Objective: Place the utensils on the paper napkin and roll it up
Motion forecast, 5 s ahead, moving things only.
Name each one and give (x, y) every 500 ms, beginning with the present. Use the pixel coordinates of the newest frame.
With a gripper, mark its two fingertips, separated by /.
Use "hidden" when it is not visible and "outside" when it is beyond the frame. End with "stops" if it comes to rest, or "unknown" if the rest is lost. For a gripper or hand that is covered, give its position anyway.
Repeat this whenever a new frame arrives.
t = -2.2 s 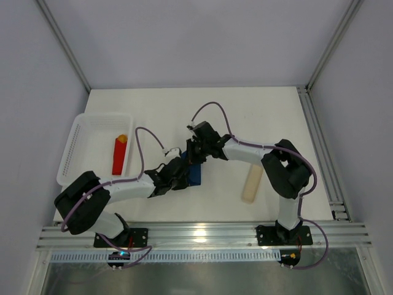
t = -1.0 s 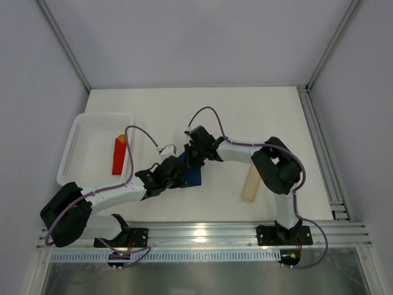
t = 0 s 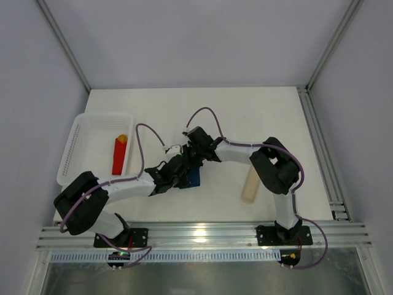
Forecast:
robot's left gripper: (187, 179)/(187, 179) (187, 179)/(187, 179) (186, 180)/(186, 180) (186, 180)/(186, 180) (186, 180)/(186, 180) (186, 180)/(186, 180) (184, 176)/(184, 176) (181, 167)/(181, 167) (184, 169)/(184, 169) stops
robot's right gripper: (182, 171)/(182, 171) (182, 171)/(182, 171) (181, 170)/(186, 170) (190, 159)/(192, 159) (190, 163)/(190, 163) (188, 166)/(188, 166) stops

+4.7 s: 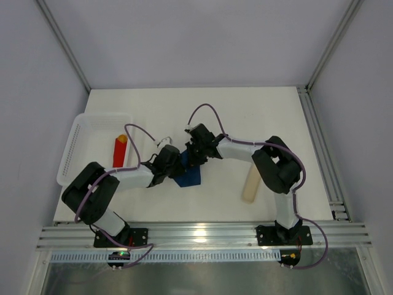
robot's right gripper: (188, 167)/(188, 167) (191, 170)/(191, 170) (191, 179)/(191, 179) (190, 182)/(190, 182) (184, 183)/(184, 183) (183, 187)/(183, 187) (183, 189)/(183, 189) (185, 186)/(185, 186) (187, 185)/(187, 185) (192, 186)/(192, 186) (200, 177)/(200, 177)

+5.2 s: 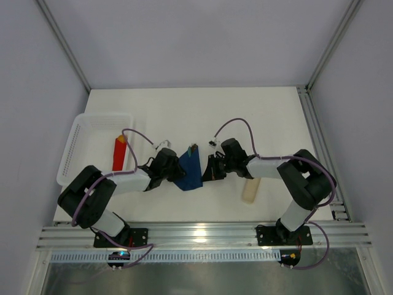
robot's right gripper: (202, 180)/(202, 180) (202, 183)/(202, 183) (202, 182)/(202, 182) (201, 184)/(201, 184) (202, 186)/(202, 186) (203, 187)/(203, 187) (198, 181)/(198, 181) (198, 186)/(198, 186) (201, 187)/(201, 187) (191, 178)/(191, 178) (192, 180)/(192, 180)

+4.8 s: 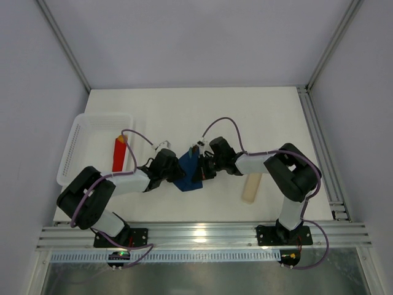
robot's right gripper: (192, 181)/(192, 181) (199, 167)/(199, 167) (196, 166)/(196, 166) (197, 170)/(197, 170) (198, 164)/(198, 164) (195, 160)/(195, 160) (195, 157)/(195, 157) (194, 153)/(194, 153) (195, 154)/(195, 154) (188, 160)/(188, 160) (192, 171)/(192, 171)

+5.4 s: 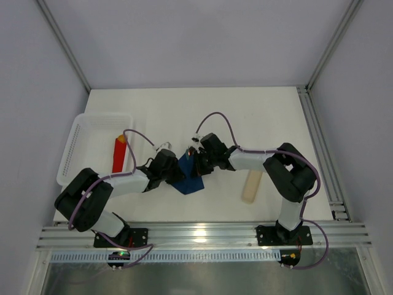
robot's left gripper: (185, 176)/(185, 176) (185, 176)/(185, 176) (185, 176)/(185, 176) (184, 176)/(184, 176) (170, 174)/(179, 170) (156, 180)/(165, 176) (158, 182)/(165, 177) (162, 179)/(167, 176) (163, 178)/(166, 176) (164, 178)/(165, 178) (166, 176)/(167, 176)

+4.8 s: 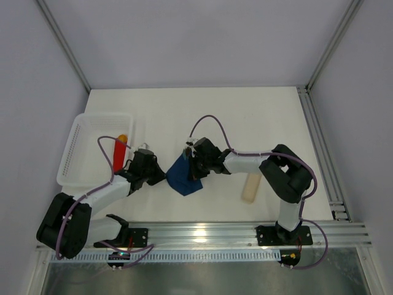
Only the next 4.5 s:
blue paper napkin: (185, 176) (186, 177) (186, 177) (187, 178) (188, 176) (191, 176) (193, 176) stops
robot's left gripper: (166, 176)/(166, 176) (166, 177)/(166, 176) (166, 177)/(166, 177) (166, 177)/(166, 177) (168, 172)/(169, 172) (182, 168)/(183, 168) (188, 167)/(188, 167) (188, 167)/(188, 167) (189, 168)/(189, 167) (191, 169)/(192, 169)
robot's right gripper: (189, 179)/(189, 179) (189, 180)/(189, 180) (192, 184)/(192, 184) (192, 189)/(192, 189) (192, 189)/(192, 189) (192, 189)/(192, 189) (192, 189)/(192, 189) (194, 184)/(194, 184) (203, 177)/(203, 177) (204, 178)/(204, 178)

